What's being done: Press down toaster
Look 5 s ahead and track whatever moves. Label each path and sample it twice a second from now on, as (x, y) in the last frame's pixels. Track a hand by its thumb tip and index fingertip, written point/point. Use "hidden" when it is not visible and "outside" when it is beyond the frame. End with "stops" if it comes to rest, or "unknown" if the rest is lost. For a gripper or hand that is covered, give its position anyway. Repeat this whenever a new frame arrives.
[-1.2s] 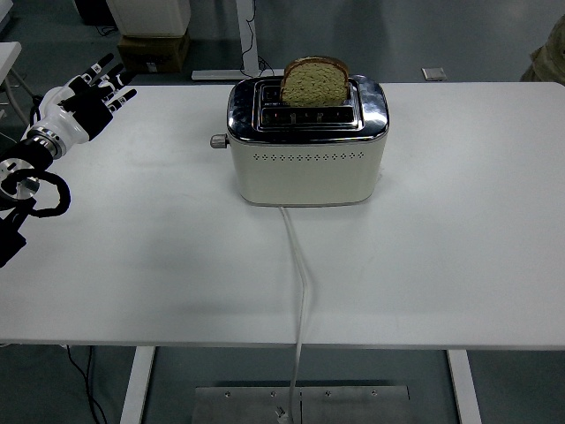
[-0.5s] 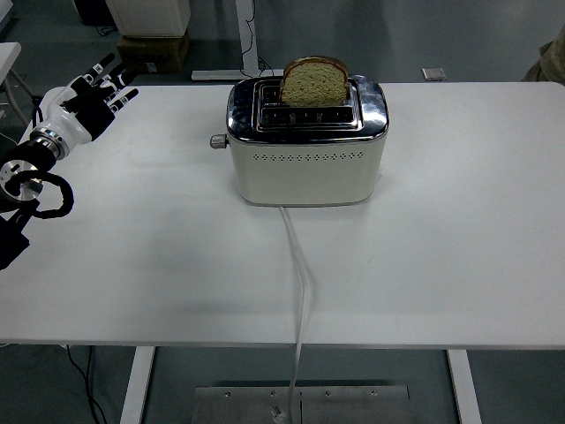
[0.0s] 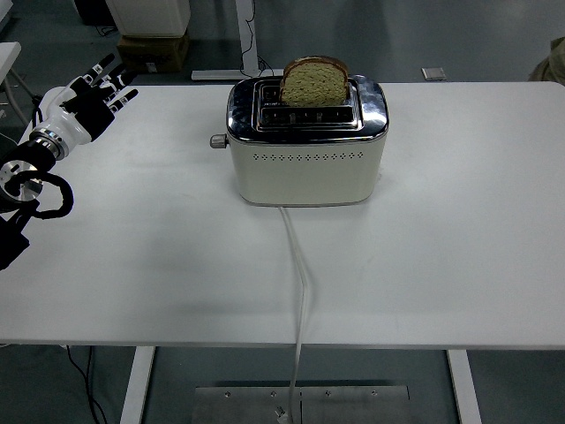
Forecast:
black and white robot hand: (137, 91)/(113, 55) (138, 91)/(114, 55) (141, 92)/(118, 56) (139, 94)/(124, 45) (130, 114)/(131, 50) (112, 176)/(140, 104) (140, 186)/(170, 120) (163, 190)/(194, 126) (178, 193)/(210, 130) (183, 194)/(215, 131) (189, 199)/(222, 135)

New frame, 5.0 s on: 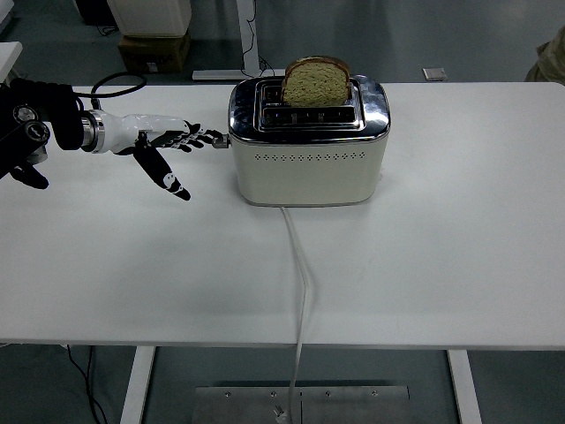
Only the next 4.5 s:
slice of bread: (316, 86) (317, 98) (317, 102) (316, 107) (316, 105) (316, 85) stops
silver toaster lever: (221, 141) (224, 153) (224, 156) (224, 161) (224, 159) (220, 142) stops
black and white robot hand: (189, 199)/(222, 135) (191, 211)/(225, 148) (191, 214)/(225, 153) (190, 221)/(224, 160) (188, 224)/(220, 165) (183, 234)/(214, 175) (165, 192)/(190, 130) (169, 111)/(188, 38) outside outside

